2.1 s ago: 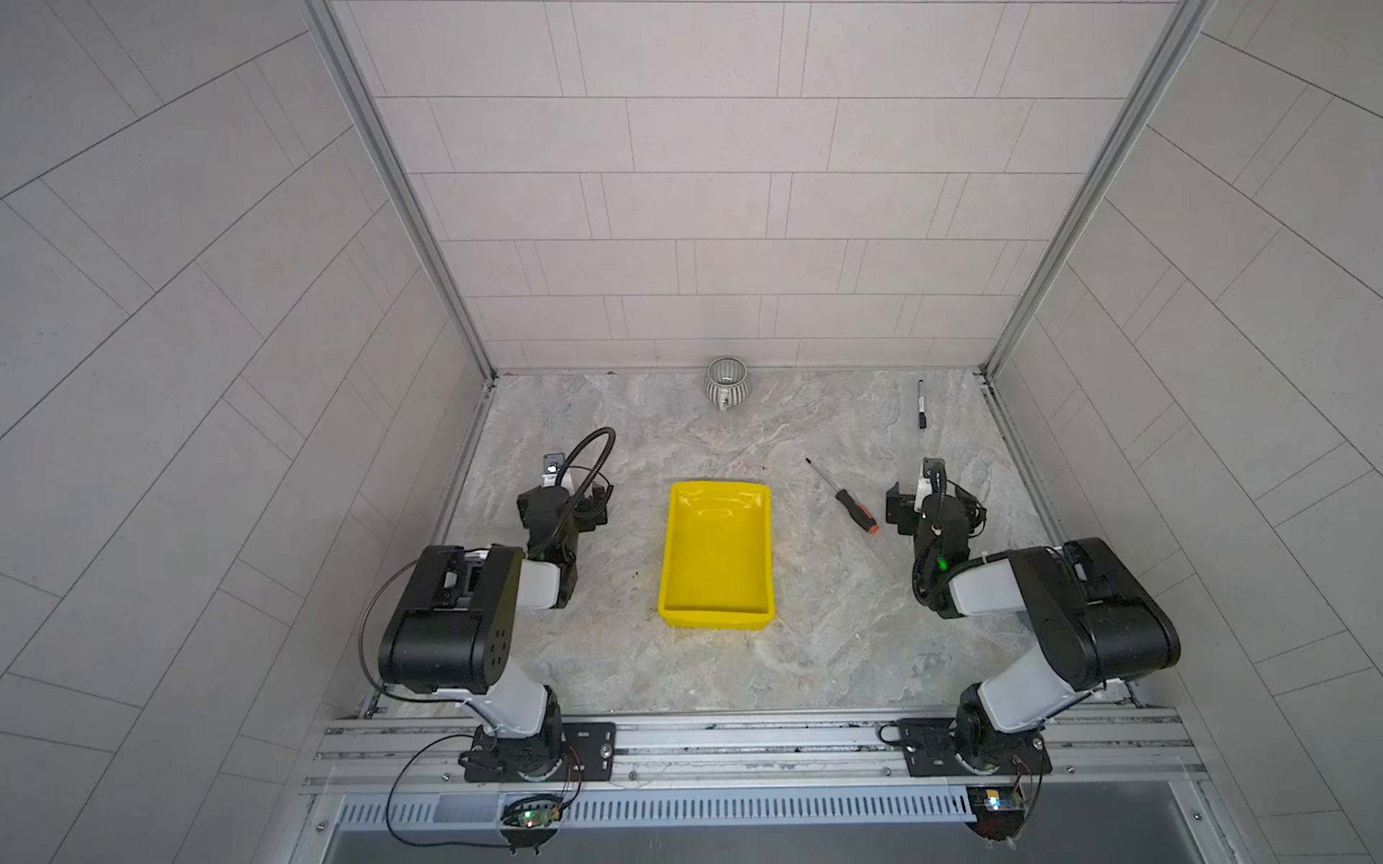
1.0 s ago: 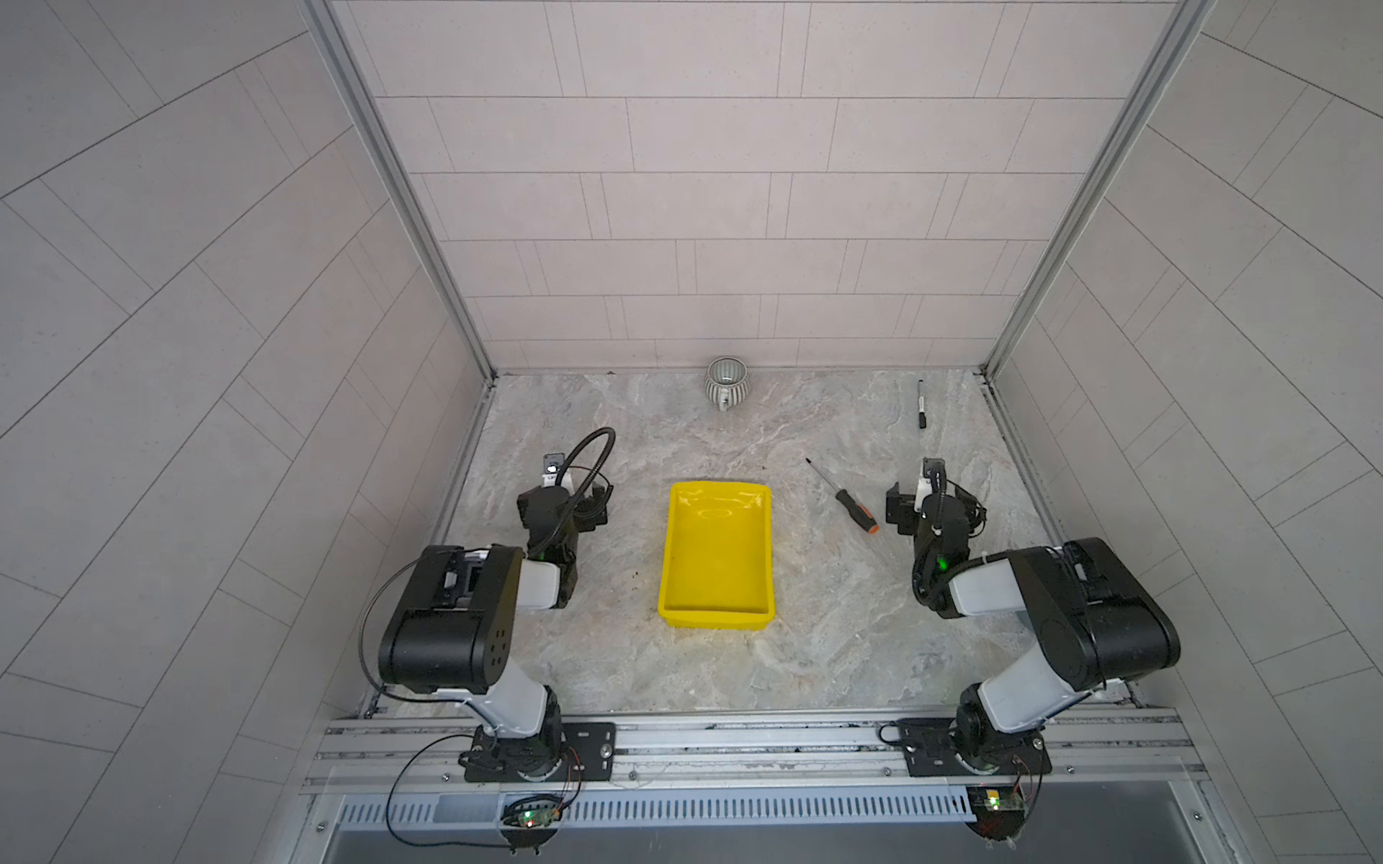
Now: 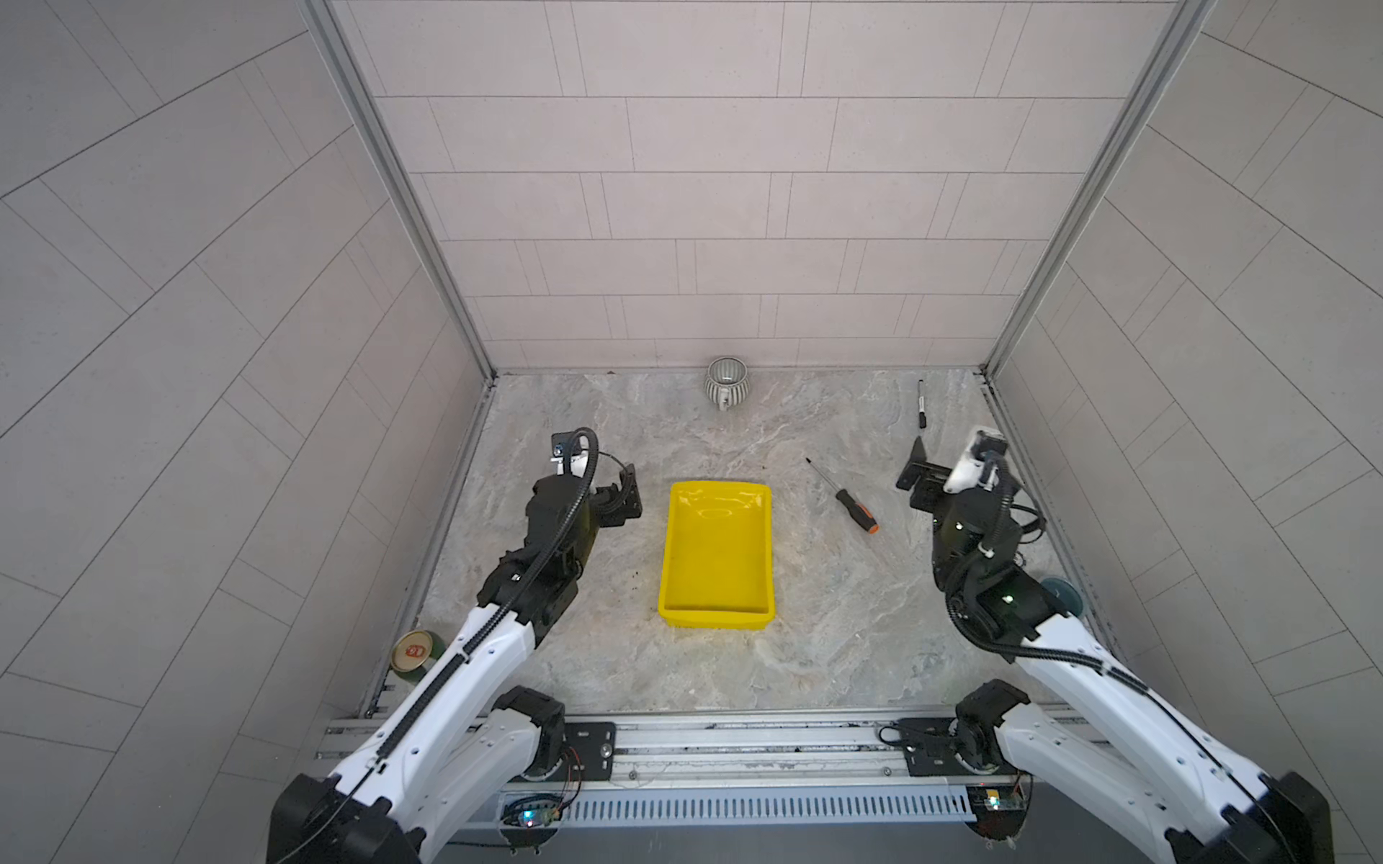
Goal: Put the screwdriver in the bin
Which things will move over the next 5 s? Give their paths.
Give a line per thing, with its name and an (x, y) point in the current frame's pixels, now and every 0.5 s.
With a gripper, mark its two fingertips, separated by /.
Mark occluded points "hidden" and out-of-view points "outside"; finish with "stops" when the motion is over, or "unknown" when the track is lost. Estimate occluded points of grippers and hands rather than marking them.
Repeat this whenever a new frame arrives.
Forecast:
black and orange screwdriver: (845, 499) (845, 499) (845, 499) (845, 499) (845, 499) (844, 499) (846, 510) (853, 538) (749, 527) (707, 539) (699, 548)
left gripper: (555, 467)/(629, 464) (561, 506)/(620, 517) (535, 504)/(592, 518) (523, 509)/(572, 525) (521, 518)/(569, 534) (518, 525)/(569, 537) (522, 539)/(576, 546) (504, 559)/(556, 556) stops
right gripper: (918, 436)/(1000, 458) (917, 545)/(993, 557) (889, 535)/(953, 540) (851, 510)/(888, 508) (845, 520)/(877, 506) (847, 521)/(873, 508) (849, 531)/(867, 522) (849, 562)/(868, 557) (743, 555)/(762, 552) (698, 565)/(718, 563) (690, 572)/(710, 569)

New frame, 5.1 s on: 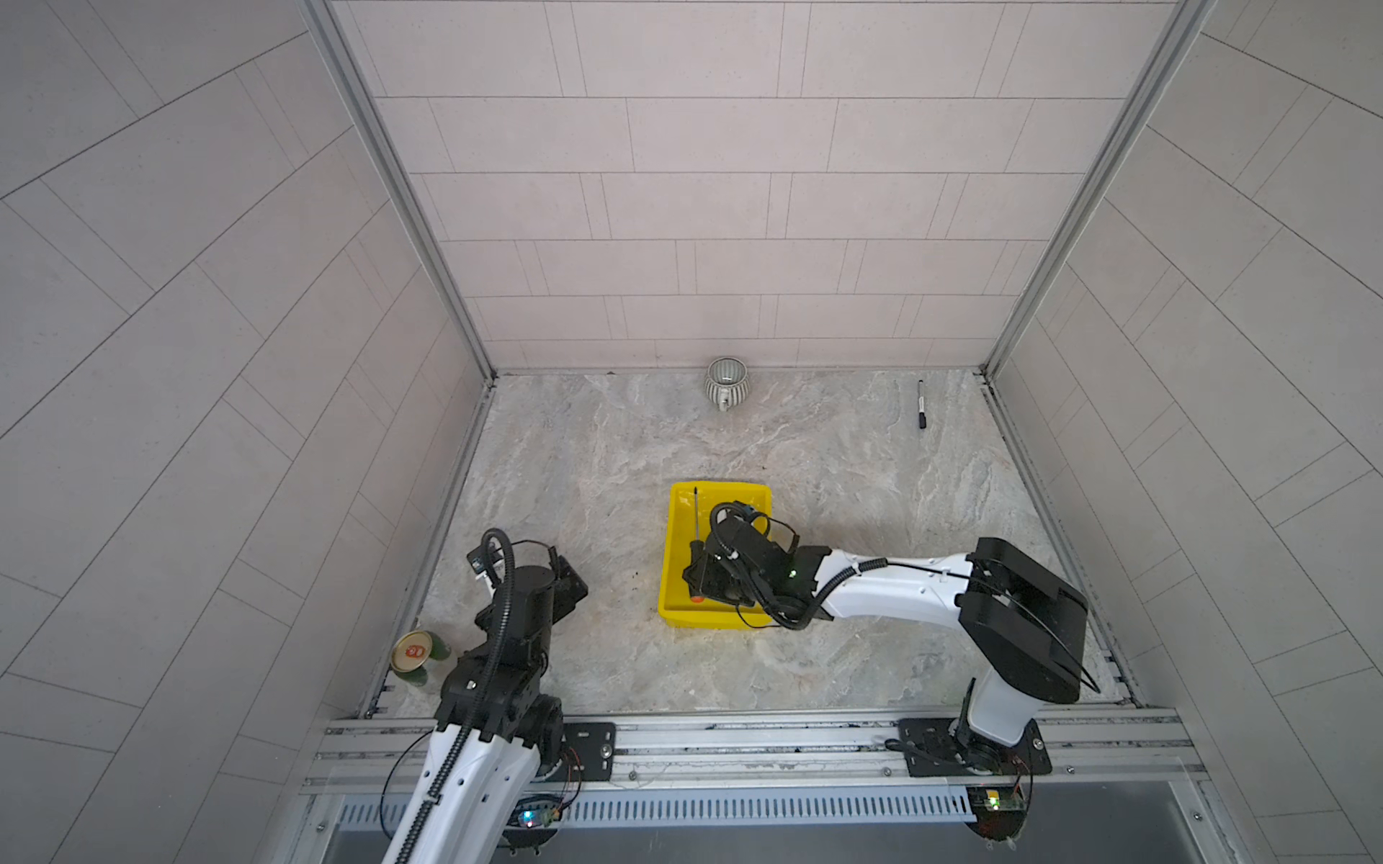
left gripper: (506, 562)/(557, 555) (506, 562)/(557, 555) (506, 562)/(557, 555) (506, 562)/(557, 555) (506, 562)/(557, 555) (506, 562)/(557, 555) (506, 562)/(557, 555) (506, 562)/(557, 555) (506, 559)/(560, 552) (514, 549)/(568, 543) (525, 534)/(584, 527)
right gripper: (689, 572)/(709, 570) (684, 578)/(703, 576) (678, 577)/(703, 577) (730, 564)/(771, 564) (836, 544)/(897, 539) (876, 489)/(944, 490) (896, 460)/(968, 462) (885, 485)/(957, 481) (899, 482)/(972, 488) stops

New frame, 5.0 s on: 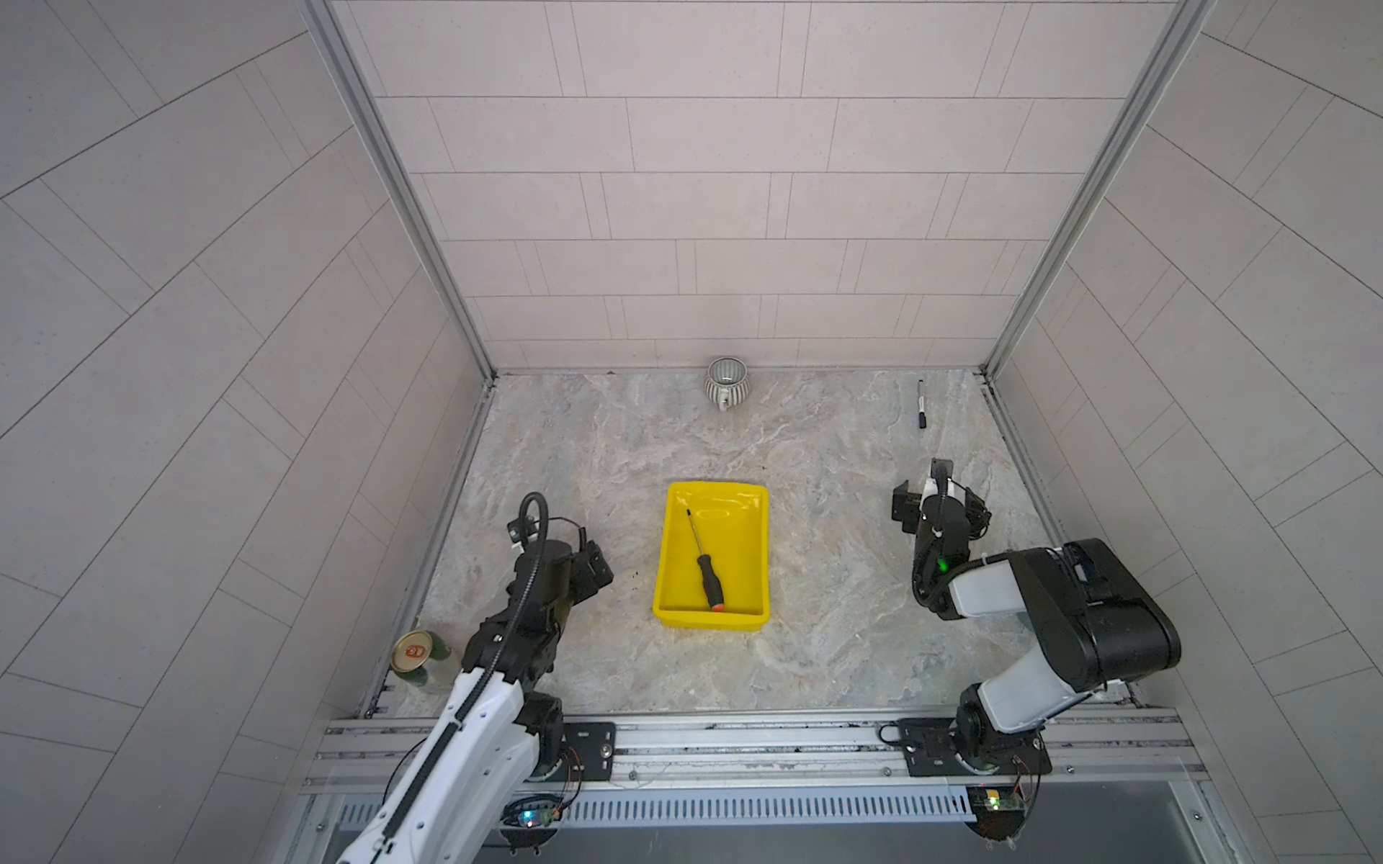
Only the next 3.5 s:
left gripper: (525, 536)/(583, 529) (521, 513)/(599, 497) (527, 515)/(606, 507) (531, 507)/(608, 500) (521, 495)/(603, 486) stops

